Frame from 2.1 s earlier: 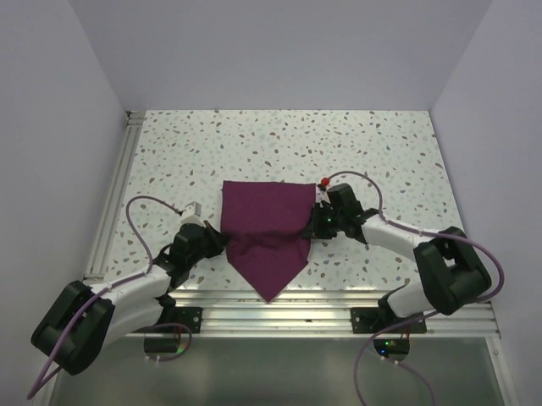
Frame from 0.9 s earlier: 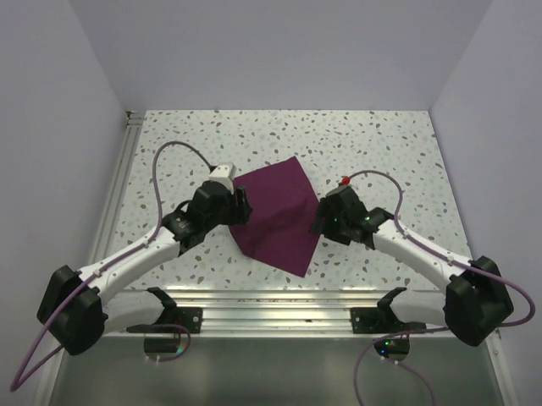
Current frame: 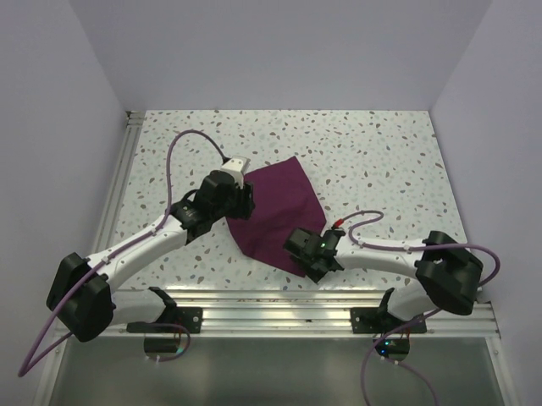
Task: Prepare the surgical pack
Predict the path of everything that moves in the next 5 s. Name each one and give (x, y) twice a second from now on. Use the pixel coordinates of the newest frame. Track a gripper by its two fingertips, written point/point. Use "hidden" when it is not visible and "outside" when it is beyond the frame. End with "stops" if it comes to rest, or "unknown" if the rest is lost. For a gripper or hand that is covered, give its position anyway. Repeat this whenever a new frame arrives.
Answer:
maroon cloth pack: (274, 214) (274, 214) (274, 214) (274, 214) (275, 213) (279, 209) (280, 206) (277, 204) (274, 203) (267, 204) (265, 195)
robot's left gripper: (239, 201)/(254, 205) (247, 205)/(260, 210) (263, 201)/(275, 208) (270, 202)/(280, 209) (276, 206)/(283, 212) (286, 206)/(287, 206) (283, 201)/(284, 201) (277, 200)/(283, 202) (278, 200)/(279, 200) (269, 200)/(271, 201) (267, 188)/(269, 188)
robot's right gripper: (296, 261)/(307, 272) (306, 270)/(306, 270) (307, 273)/(307, 273) (305, 275)/(305, 275) (309, 275)/(309, 275) (316, 264)/(316, 264) (325, 244)/(325, 244) (317, 239)/(317, 239) (318, 238)/(318, 238) (316, 237)/(316, 237) (304, 229)/(304, 229)

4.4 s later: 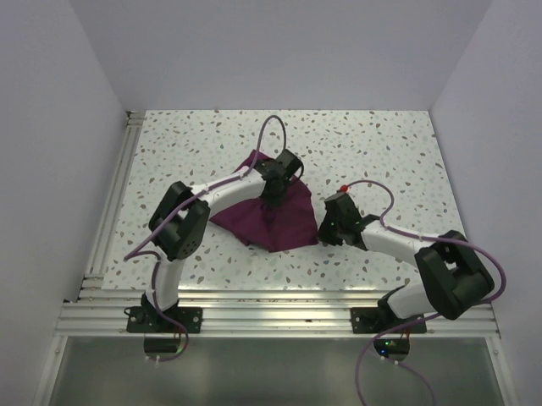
maroon cloth pack: (267, 206) (265, 197) (264, 189) (268, 189) (267, 188) (264, 188) (247, 192) (238, 193) stops
robot's left gripper: (270, 201)/(271, 202) (267, 189)/(268, 190) (269, 178)/(271, 178) (271, 176)/(272, 177) (274, 177)/(275, 177) (274, 171)/(276, 171) (281, 162)/(281, 162) (260, 171)/(266, 172) (249, 180)/(259, 183) (255, 191)/(264, 195) (255, 197)/(260, 199)
robot's right gripper: (316, 237)/(316, 237) (305, 230)/(305, 230) (297, 220)/(297, 220) (294, 210)/(294, 210) (279, 201)/(279, 201) (269, 199)/(269, 199) (266, 198)/(266, 198) (266, 195)/(276, 201) (284, 207)/(294, 212) (299, 211)/(308, 216) (305, 210)/(314, 214)

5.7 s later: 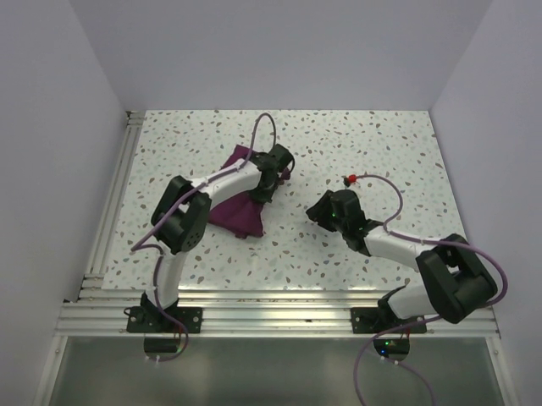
maroon cloth pack: (241, 193) (258, 180) (265, 176) (267, 179) (267, 179) (267, 179) (269, 178) (271, 177) stops
robot's left gripper: (258, 200)/(259, 201) (278, 181)/(279, 181) (274, 177)/(275, 177) (275, 180)/(276, 180) (276, 180)/(277, 180) (277, 180)/(278, 180) (279, 179)/(279, 179) (279, 177)/(280, 177) (280, 177)/(281, 177) stops
robot's right gripper: (307, 211)/(316, 215) (298, 212)/(308, 216) (291, 206)/(305, 211) (299, 198)/(312, 204) (295, 202)/(301, 206) (291, 197)/(299, 202) (295, 205)/(298, 208) (297, 203)/(304, 209) (297, 193)/(304, 200) (299, 193)/(301, 195) (299, 193)/(299, 193)

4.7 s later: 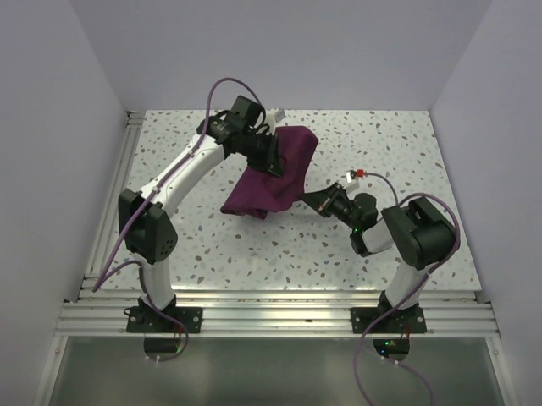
maroon cloth pack: (272, 173) (268, 175) (262, 180) (262, 189) (266, 191) (270, 193) (269, 192) (268, 192) (270, 193) (273, 196) (279, 204)
robot's left gripper: (281, 174)/(282, 174) (281, 174)/(282, 174) (279, 181)/(279, 181) (279, 191)/(280, 191) (282, 194)/(283, 194) (284, 195)/(285, 195) (283, 194)/(284, 194) (284, 194)/(284, 194) (283, 194)/(284, 194) (288, 198)/(289, 198) (297, 208)/(297, 208)
robot's right gripper: (300, 194)/(300, 194) (288, 188)/(288, 188) (265, 192)/(265, 192) (259, 197)/(259, 197) (263, 197)/(265, 199) (270, 201)/(270, 202) (270, 202)/(274, 205) (271, 201)/(271, 201) (269, 199)/(269, 199) (275, 208)/(275, 208) (301, 223)/(301, 223)

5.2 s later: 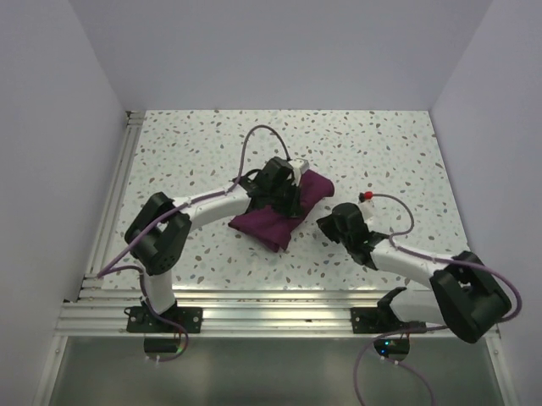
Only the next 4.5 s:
robot's left gripper: (299, 213)/(300, 213) (301, 222)/(305, 224) (292, 215)/(312, 226) (281, 227)/(299, 240) (275, 232)/(292, 245) (272, 239)/(289, 252) (270, 235)/(295, 254) (225, 215)/(255, 223) (205, 226)/(233, 230) (205, 231)/(233, 235)
robot's right gripper: (318, 221)/(318, 221) (347, 206)/(355, 212) (324, 198)/(342, 210) (313, 200)/(330, 211) (310, 197)/(326, 203) (306, 193)/(322, 198) (311, 178)/(335, 185) (336, 179)/(362, 184) (351, 211)/(378, 215) (352, 217)/(378, 222)

